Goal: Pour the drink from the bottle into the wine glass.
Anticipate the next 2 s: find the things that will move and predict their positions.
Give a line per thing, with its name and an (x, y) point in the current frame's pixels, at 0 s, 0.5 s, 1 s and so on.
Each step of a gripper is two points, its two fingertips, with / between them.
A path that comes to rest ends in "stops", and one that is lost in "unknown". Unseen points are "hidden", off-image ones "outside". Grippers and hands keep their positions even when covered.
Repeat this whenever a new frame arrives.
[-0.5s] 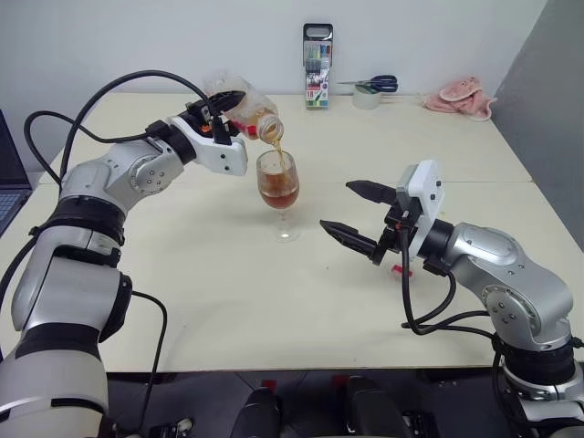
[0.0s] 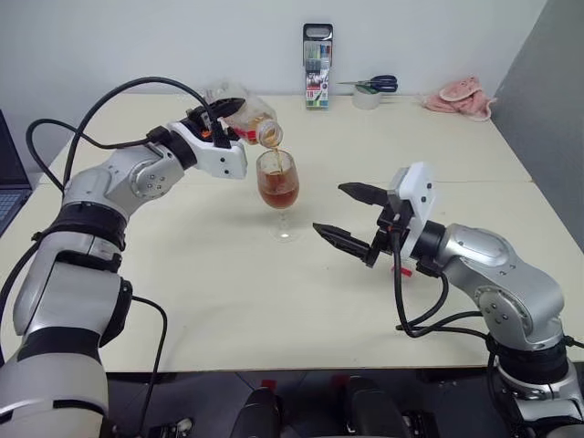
clear plastic drink bottle: (242, 112) (243, 123) (220, 151) (195, 181) (184, 195)
left gripper: (245, 100)/(243, 133) (243, 109)/(243, 139) (212, 141)/(224, 160) (180, 177)/(204, 183) (166, 194)/(196, 195)
right gripper: (338, 186)/(312, 224) (325, 170)/(297, 211) (314, 181)/(290, 224) (303, 195)/(284, 239) (299, 195)/(278, 239)

